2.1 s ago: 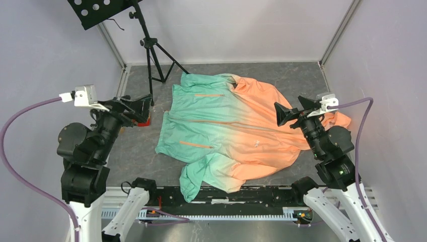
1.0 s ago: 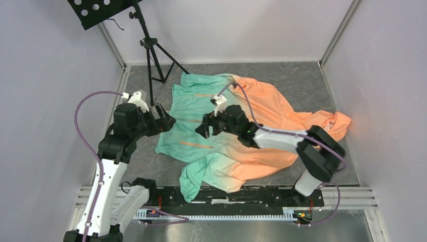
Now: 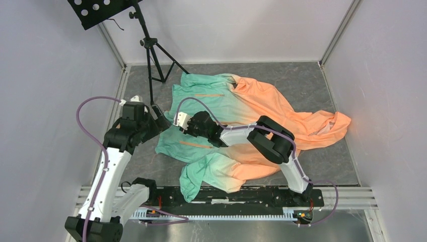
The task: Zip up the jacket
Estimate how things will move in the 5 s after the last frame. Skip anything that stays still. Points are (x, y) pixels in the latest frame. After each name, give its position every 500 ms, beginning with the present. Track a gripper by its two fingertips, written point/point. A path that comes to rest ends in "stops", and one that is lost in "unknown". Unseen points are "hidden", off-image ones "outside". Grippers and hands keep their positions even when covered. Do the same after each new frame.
robot's left gripper: (154, 133)/(170, 123) (159, 131)/(173, 119) (161, 133)/(171, 121) (158, 126)/(166, 119) (163, 125)/(168, 120) (167, 127)/(167, 127) (172, 128)/(172, 128) (172, 129)/(172, 129) (169, 131)/(174, 124) (165, 136)/(170, 127) (167, 138)/(171, 131)
robot's right gripper: (184, 127)/(186, 123) (183, 136)/(183, 136) (183, 146)/(185, 141) (182, 144)/(183, 143) (184, 142)/(184, 142) (184, 143)/(186, 140) (177, 135)/(182, 128) (176, 134)/(176, 134) (176, 138)/(176, 138) stops

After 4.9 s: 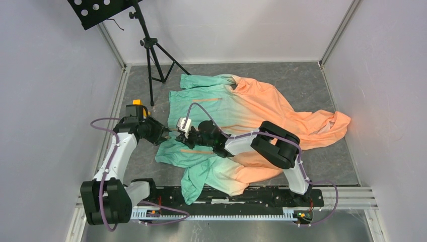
robot's left gripper: (167, 138)/(171, 131) (169, 136)/(170, 135) (171, 127)/(171, 127) (176, 130)/(176, 130) (181, 131)/(181, 131) (174, 127)/(182, 128) (178, 129)/(182, 129) (176, 130)/(176, 130) (175, 129)/(175, 129) (172, 130)/(172, 130) (170, 145)/(170, 145)
robot's right gripper: (176, 139)/(176, 139) (175, 140)/(175, 140) (186, 129)/(192, 118) (181, 134)/(183, 121) (180, 135)/(179, 127) (180, 130)/(180, 130) (181, 129)/(181, 129) (184, 128)/(188, 117) (181, 126)/(183, 123) (179, 133)/(181, 127) (174, 113)/(178, 104)

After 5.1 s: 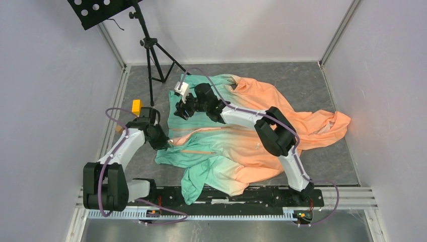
robot's left gripper: (169, 146)/(169, 146) (169, 148)/(169, 148) (170, 146)/(170, 146) (171, 139)/(171, 139) (176, 128)/(176, 128) stops
robot's right gripper: (174, 114)/(178, 105) (171, 128)/(173, 119) (171, 127)/(173, 121) (171, 120)/(171, 120) (185, 109)/(185, 109) (187, 119)/(187, 119) (186, 119)/(186, 119) (185, 121)/(185, 121) stops

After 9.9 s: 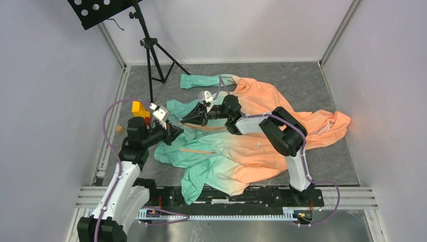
robot's left gripper: (183, 130)/(183, 130) (184, 129)/(184, 129) (179, 128)/(182, 129) (171, 121)/(175, 121) (175, 119)/(180, 115) (176, 119)/(181, 115) (177, 119)/(177, 119) stops
robot's right gripper: (181, 120)/(181, 120) (179, 123)/(179, 123) (178, 121)/(178, 121) (178, 121)/(178, 121) (179, 120)/(179, 120) (178, 120)/(178, 120) (181, 122)/(183, 113) (184, 131)/(190, 124) (179, 128)/(183, 126) (176, 128)/(178, 127) (176, 127)/(177, 127)

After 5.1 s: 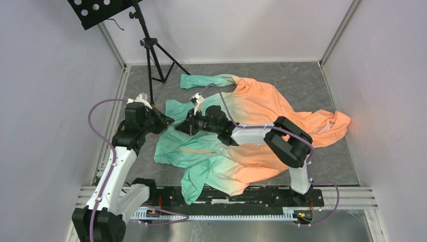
robot's right gripper: (177, 127)/(177, 127) (183, 128)/(183, 128) (181, 129)/(181, 129) (181, 130)/(181, 130) (181, 130)/(181, 130) (182, 129)/(182, 129) (183, 123)/(183, 123) (188, 136)/(191, 131) (184, 131)/(190, 125) (182, 131)/(186, 126) (179, 136)/(182, 132)

